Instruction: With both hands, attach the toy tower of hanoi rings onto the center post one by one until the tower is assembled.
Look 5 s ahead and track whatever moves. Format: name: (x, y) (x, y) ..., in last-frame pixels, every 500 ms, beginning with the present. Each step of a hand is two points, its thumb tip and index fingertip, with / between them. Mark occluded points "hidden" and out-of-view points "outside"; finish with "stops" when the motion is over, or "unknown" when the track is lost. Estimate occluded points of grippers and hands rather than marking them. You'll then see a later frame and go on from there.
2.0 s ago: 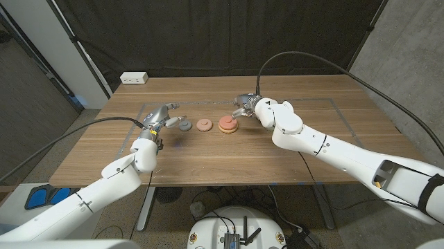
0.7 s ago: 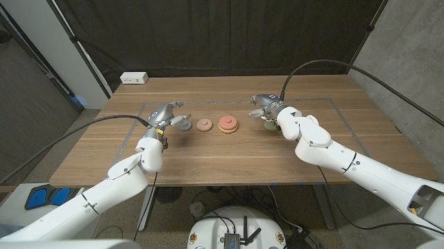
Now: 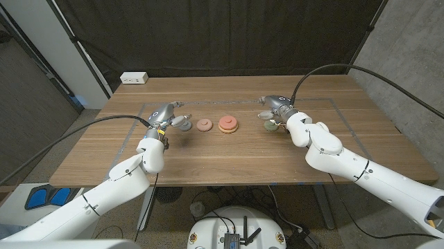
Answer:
left robot hand: (191, 115)/(182, 104) (191, 115)/(183, 104) (191, 115)/(185, 103) (190, 115)/(186, 102) (190, 116)/(187, 103) (192, 119)/(190, 104) (195, 122)/(194, 106) (198, 124)/(197, 108) (201, 125)/(201, 109) (204, 128)/(204, 113) (206, 130)/(207, 115)

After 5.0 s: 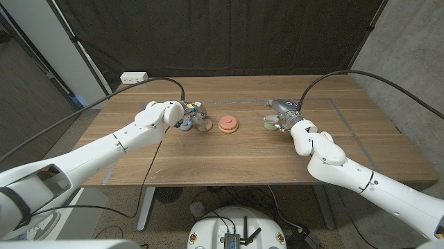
dusty pink ring: (205, 125) (205, 125) (205, 125) (205, 125) (204, 125) (203, 125) (203, 123) (201, 120) (201, 116) (203, 113) (209, 110)
left robot hand: (206, 130)/(207, 115) (207, 132)/(208, 116) (207, 132)/(208, 117) (207, 133)/(207, 118) (206, 133)/(206, 118) (205, 133)/(206, 119) (205, 132)/(205, 117) (204, 128)/(204, 114) (203, 124)/(203, 109) (204, 120)/(206, 106) (210, 118)/(211, 103)

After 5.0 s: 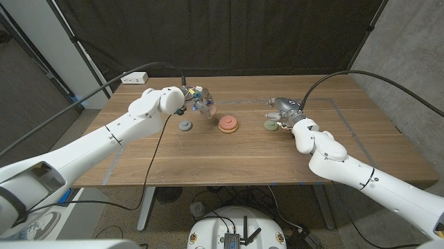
dusty pink ring: (209, 110) (216, 109) (222, 110) (225, 112) (226, 115) (227, 117) stops
left robot hand: (210, 118)/(211, 103) (217, 117)/(218, 103) (223, 117)/(224, 103) (225, 120)/(227, 105) (227, 122)/(229, 108) (227, 124)/(230, 110) (228, 125)/(231, 111) stops

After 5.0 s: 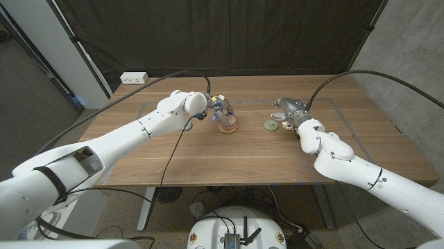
left robot hand: (228, 125)/(232, 113) (228, 127)/(231, 113) (225, 127)/(228, 113) (220, 126)/(222, 112) (214, 124)/(214, 109) (208, 122)/(207, 107) (203, 120)/(200, 105) (199, 118)/(195, 104) (198, 118)/(192, 103) (197, 117)/(190, 103) (196, 117)/(188, 104)

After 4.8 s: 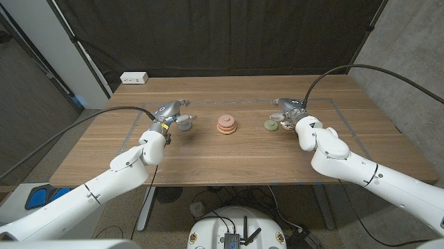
right robot hand: (269, 117)/(273, 102) (269, 120)/(273, 105) (268, 123)/(272, 108) (268, 125)/(272, 111) (268, 128)/(273, 114) (268, 130)/(274, 117) stops

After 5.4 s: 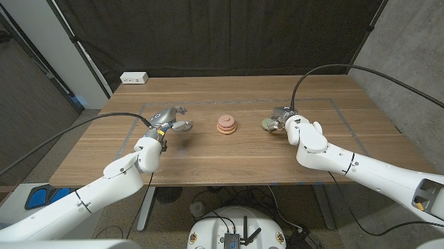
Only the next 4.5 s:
green ring: (268, 124) (267, 120) (263, 116) (257, 113) (249, 111) (241, 109) (236, 109) (231, 109) (226, 109) (225, 112)
right robot hand: (267, 129)/(272, 118) (266, 125)/(270, 113) (262, 120)/(266, 109) (257, 117)/(259, 105) (250, 115)/(251, 104) (243, 113)/(243, 102) (238, 113)/(238, 101) (233, 112)/(232, 101) (228, 113)/(227, 102) (227, 116)/(225, 104)

